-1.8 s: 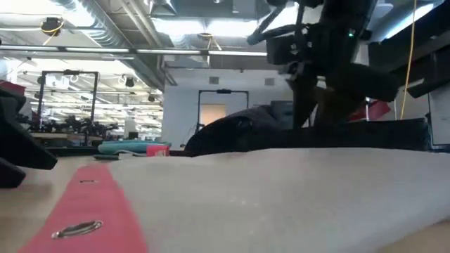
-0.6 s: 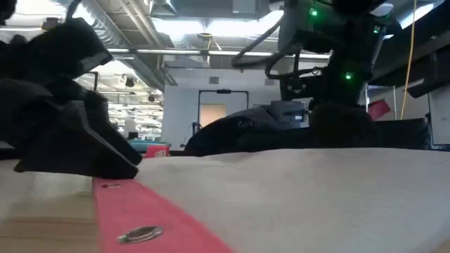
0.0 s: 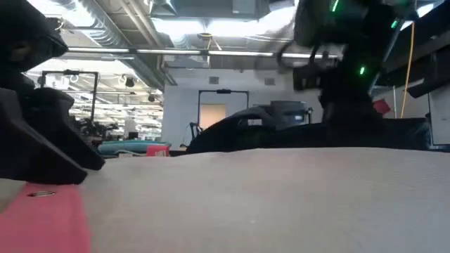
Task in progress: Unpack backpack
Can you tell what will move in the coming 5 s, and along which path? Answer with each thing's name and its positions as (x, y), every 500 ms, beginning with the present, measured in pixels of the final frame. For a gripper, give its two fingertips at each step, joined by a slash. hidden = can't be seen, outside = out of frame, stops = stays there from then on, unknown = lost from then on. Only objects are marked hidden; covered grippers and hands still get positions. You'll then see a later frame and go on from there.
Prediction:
white mesh pouch with pink trim: (239, 202) (232, 202) (229, 200) (225, 198) (218, 191) (221, 190) (237, 188) (252, 186) (264, 185) stops
left gripper: (84, 179)/(102, 164) (75, 155)/(105, 139) (95, 162)/(112, 147) (115, 169)/(119, 155) (131, 167)/(129, 156) (128, 167)/(127, 157) (131, 159)/(130, 151) (134, 152)/(133, 145) (141, 139)/(138, 139) (160, 127)/(152, 141) (157, 173)/(154, 169)
right gripper: (332, 148)/(337, 150) (278, 86)/(283, 91) (202, 102)/(207, 108) (126, 118)/(131, 125) (122, 141)/(125, 145) (148, 161)/(152, 164) (151, 165)/(155, 168) (154, 168)/(158, 172) (156, 171)/(161, 175) (157, 171)/(162, 175) (161, 171)/(166, 174)

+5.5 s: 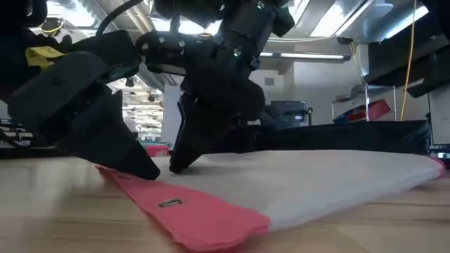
left gripper: (157, 175)/(153, 171) (153, 175)/(150, 171) (148, 176)/(144, 171) (148, 176)/(144, 171) (147, 176)/(143, 171) (147, 176)/(143, 171) (147, 176)/(144, 171) (148, 176)/(145, 171) (147, 176)/(143, 171) stops
right gripper: (171, 168)/(176, 171) (179, 166)/(185, 169) (172, 162)/(176, 164) (194, 166)/(198, 168) (180, 161)/(184, 163) (166, 156)/(170, 159) (174, 168)/(179, 171) (204, 166)/(208, 168) (242, 160)/(246, 162) (226, 158)/(231, 160) (201, 156)/(206, 158)

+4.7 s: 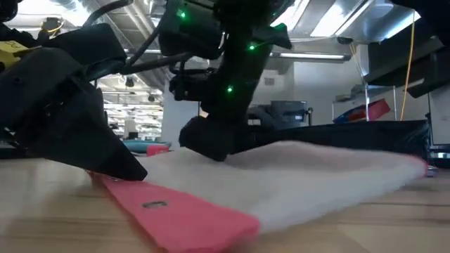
white mesh pouch with pink trim: (259, 186) (259, 189) (263, 185) (259, 187) (254, 190) (267, 184) (252, 190) (247, 193) (256, 189) (245, 196) (230, 204)
black backpack: (307, 139) (307, 139) (307, 139) (310, 140) (314, 141) stops
left gripper: (145, 176)/(141, 171) (143, 176)/(140, 172) (143, 176)/(140, 172) (143, 176)/(140, 172) (143, 177)/(140, 173) (147, 176)/(143, 172) (142, 177)/(139, 173) (141, 177)/(138, 173) (143, 177)/(141, 172) (107, 181)/(117, 173) (60, 183)/(84, 171)
right gripper: (214, 158)/(219, 160) (194, 157)/(198, 159) (202, 162)/(206, 164) (216, 160)/(221, 162) (229, 157)/(234, 159) (249, 164)/(255, 165) (270, 159)/(275, 160) (242, 156)/(247, 157) (255, 156)/(260, 157) (265, 138)/(270, 141) (271, 127)/(282, 130)

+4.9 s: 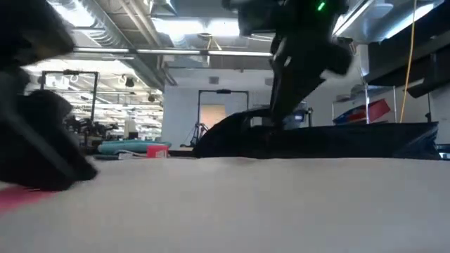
white mesh pouch with pink trim: (232, 204) (222, 204) (207, 201) (188, 196) (167, 191) (142, 187) (117, 183) (110, 180) (108, 176) (105, 174) (102, 176)
left gripper: (69, 185)/(94, 174) (22, 176)/(44, 163) (38, 170)/(53, 159) (97, 166)/(101, 159) (147, 163)/(143, 159) (165, 161)/(162, 158) (182, 160)/(180, 157) (186, 160)/(185, 157) stops
right gripper: (271, 121)/(276, 124) (274, 149)/(307, 154) (271, 161)/(308, 167) (264, 161)/(288, 168) (258, 163)/(272, 170) (253, 170)/(266, 176) (248, 177)/(261, 182) (237, 172)/(248, 177) (225, 165)/(233, 168) (218, 159)/(223, 161) (231, 161)/(236, 163)

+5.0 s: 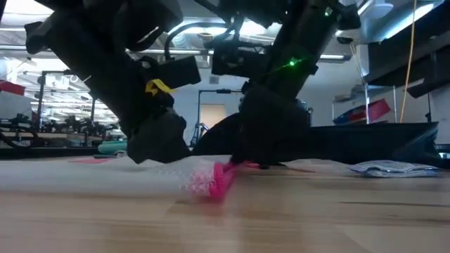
white mesh pouch with pink trim: (102, 176) (120, 183) (126, 190) (129, 196) (128, 196) (139, 197) (158, 199) (218, 202) (219, 203) (221, 202) (232, 199)
left gripper: (188, 160)/(187, 157) (188, 162)/(192, 159) (193, 164)/(197, 160) (197, 166)/(201, 161) (197, 166)/(201, 161) (198, 167)/(204, 161) (201, 169)/(208, 162) (222, 169)/(225, 164) (214, 175)/(217, 166) (210, 171)/(213, 155) (206, 176)/(208, 157)
right gripper: (231, 161)/(236, 163) (259, 161)/(264, 163) (254, 157)/(268, 161) (247, 156)/(272, 167) (243, 158)/(269, 171) (232, 156)/(261, 167) (217, 153)/(252, 161) (209, 151)/(244, 158) (206, 150)/(238, 159) (206, 150)/(226, 158) (188, 138)/(209, 143)

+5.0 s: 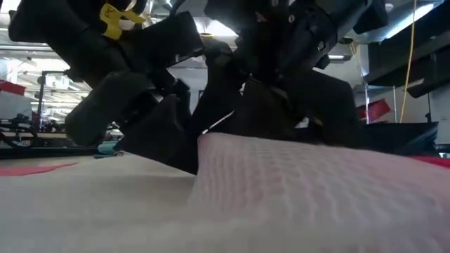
white mesh pouch with pink trim: (232, 199) (232, 200) (229, 201) (226, 202) (224, 202) (223, 202) (221, 202) (215, 199) (209, 197) (198, 199) (187, 203)
left gripper: (206, 176)/(208, 157) (204, 176)/(207, 157) (198, 177)/(204, 158) (193, 177)/(200, 159) (193, 177)/(200, 159) (197, 177)/(202, 159) (200, 176)/(203, 159) (201, 176)/(204, 159) (201, 176)/(204, 159) (204, 176)/(206, 160) (209, 176)/(208, 161)
right gripper: (188, 138)/(209, 143) (191, 141)/(216, 154) (186, 141)/(218, 154) (182, 141)/(219, 155) (186, 143)/(226, 156) (195, 146)/(236, 157) (205, 148)/(245, 157) (232, 152)/(258, 159) (259, 155)/(270, 161) (276, 156)/(294, 165) (291, 156)/(321, 170)

